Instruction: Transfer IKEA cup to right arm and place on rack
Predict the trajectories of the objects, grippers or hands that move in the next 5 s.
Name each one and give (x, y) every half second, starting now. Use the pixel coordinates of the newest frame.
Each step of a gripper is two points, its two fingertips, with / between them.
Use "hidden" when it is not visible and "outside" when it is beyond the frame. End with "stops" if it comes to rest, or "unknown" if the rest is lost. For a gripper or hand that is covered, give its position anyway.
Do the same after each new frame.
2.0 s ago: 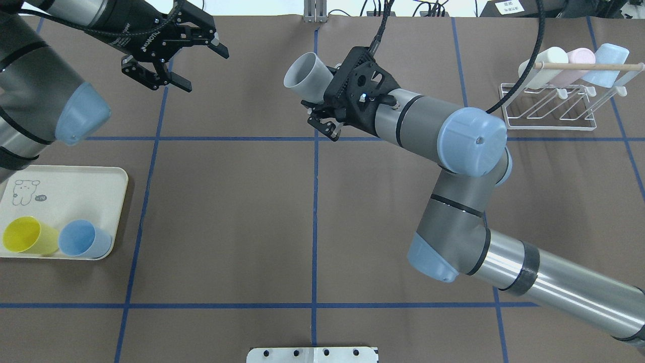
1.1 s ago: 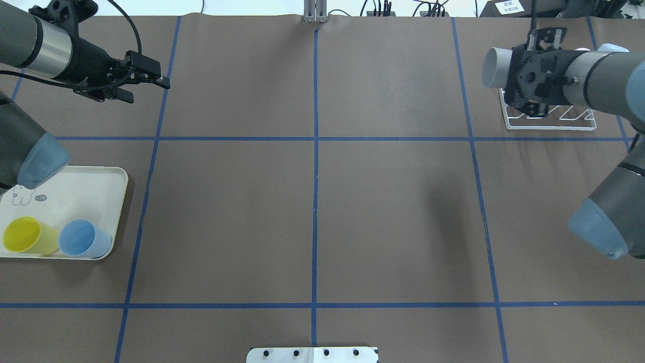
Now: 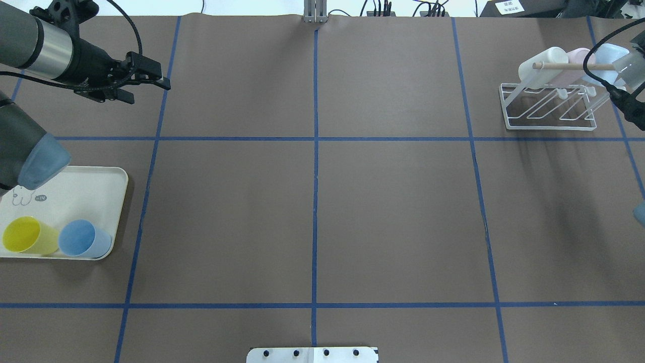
grey cup: (631, 69) (614, 72) (605, 77) (597, 82) (588, 88) (579, 96) (575, 100) (577, 101) (580, 102) hidden hidden
robot's left gripper: (134, 98)/(168, 85) (135, 98)/(168, 85) (135, 98)/(168, 86) (135, 99)/(168, 86) (135, 98)/(168, 86) (136, 98)/(169, 86) (135, 99)/(168, 87) (105, 110)/(138, 101) (35, 124)/(70, 125) outside/(16, 169) outside/(12, 205)
robot's right gripper: outside/(638, 45) outside/(622, 50) (633, 72)/(607, 54) (626, 74)/(601, 57) (619, 79)/(593, 63) (621, 84)/(586, 63) (607, 75)/(574, 53) (575, 69)/(556, 35) (535, 87)/(546, 43) (488, 125)/(515, 91) (457, 155)/(487, 127)

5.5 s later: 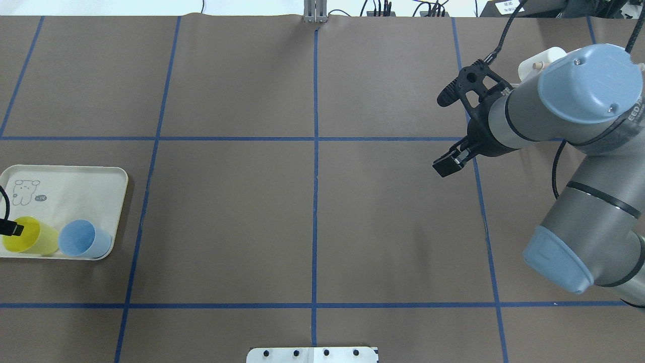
yellow cup: (31, 236) (31, 236) (32, 238) (44, 218) (70, 171) (95, 124) (157, 99) (211, 85) (232, 97) (254, 110) (260, 113)
robot's left gripper: outside/(20, 229) outside/(20, 237) (12, 234)/(15, 234) (9, 228)/(10, 228) (6, 180)/(7, 180) (65, 129)/(66, 128) (131, 90)/(131, 89) (187, 92)/(188, 91) (214, 105)/(215, 105) (228, 116)/(229, 116) (235, 121)/(236, 121)
robot's right gripper: (439, 165)/(470, 136) (437, 166)/(468, 137) (436, 166)/(466, 137) (428, 155)/(457, 124) (411, 147)/(437, 114) (378, 131)/(402, 97) (335, 128)/(360, 93) (293, 137)/(320, 101) (268, 149)/(297, 113) (263, 150)/(292, 112) (257, 149)/(285, 109)

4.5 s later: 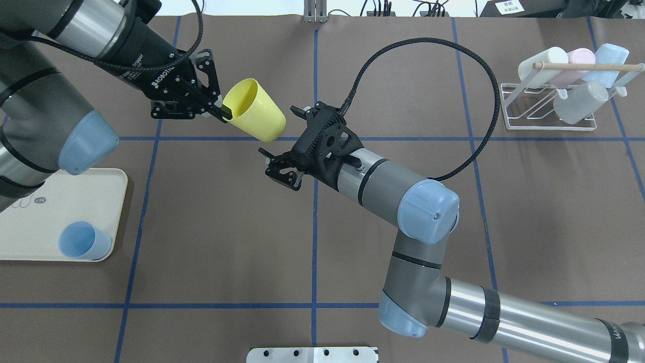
yellow cup: (254, 110) (260, 113) (266, 116) (267, 116) (269, 114) (331, 106) (410, 97) (490, 87) (553, 86) (609, 90) (643, 93)
robot's left gripper: (228, 116)/(229, 116) (235, 121)/(236, 121) (242, 123)/(243, 122) (240, 125)/(251, 116) (217, 118)/(253, 89) (180, 107)/(214, 83) (137, 111)/(171, 97) (106, 104)/(141, 94) (80, 101)/(114, 96) stops
robot's right gripper: (263, 150)/(292, 112) (257, 149)/(285, 109) (254, 144)/(281, 106) (255, 137)/(276, 107) (261, 133)/(281, 104) (292, 105)/(312, 75) (375, 101)/(385, 66) (480, 95)/(479, 62) (585, 88)/(570, 60) outside/(639, 60) outside

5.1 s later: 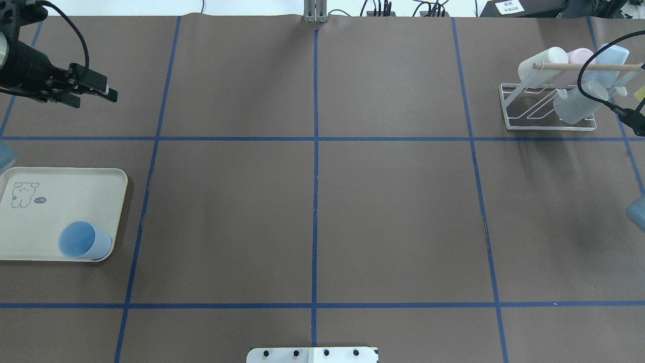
yellow cup: (643, 94) (634, 94) (629, 95) (625, 96) (620, 98) (612, 102) (610, 111) (600, 130) (619, 137) (627, 149) (634, 161)
robot's right gripper: outside outside outside/(644, 57) outside/(643, 62) outside/(636, 66) outside/(621, 65) outside/(615, 61) outside/(612, 58) (643, 70)/(604, 50) outside/(615, 47) outside

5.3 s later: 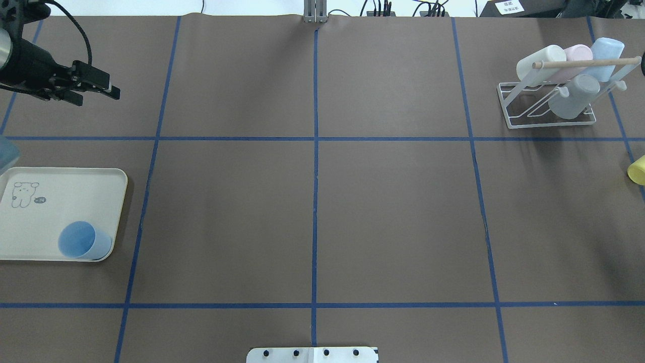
robot's right gripper: outside outside outside/(641, 141) outside/(638, 149) outside/(641, 158) outside/(638, 158) outside/(642, 153) outside outside outside outside

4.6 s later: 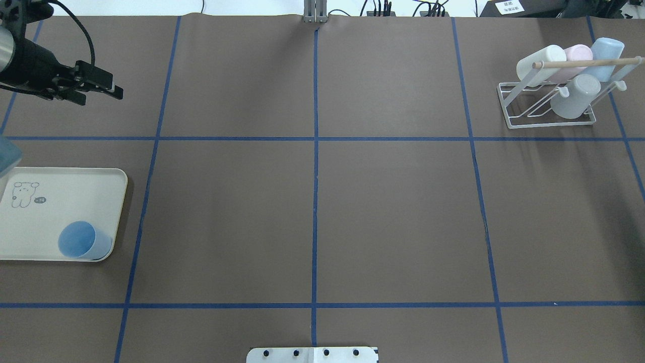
yellow cup: hidden hidden hidden (643, 64) (636, 61) (630, 67) (622, 77) (609, 98) stops
robot's left gripper: (86, 100)/(121, 95) (88, 98)/(123, 93) (91, 95)/(126, 90) (93, 94)/(127, 89) (94, 95)/(129, 90) (95, 95)/(129, 91) (95, 95)/(129, 90) (95, 95)/(129, 90) (83, 98)/(118, 94) (28, 129)/(66, 130) (3, 173)/(43, 175)
robot's right gripper: outside outside outside outside (639, 59)/outside (629, 67)/outside (620, 72)/outside (612, 80)/outside (601, 69)/(636, 52) (549, 78)/(583, 58) (494, 117)/(523, 93)

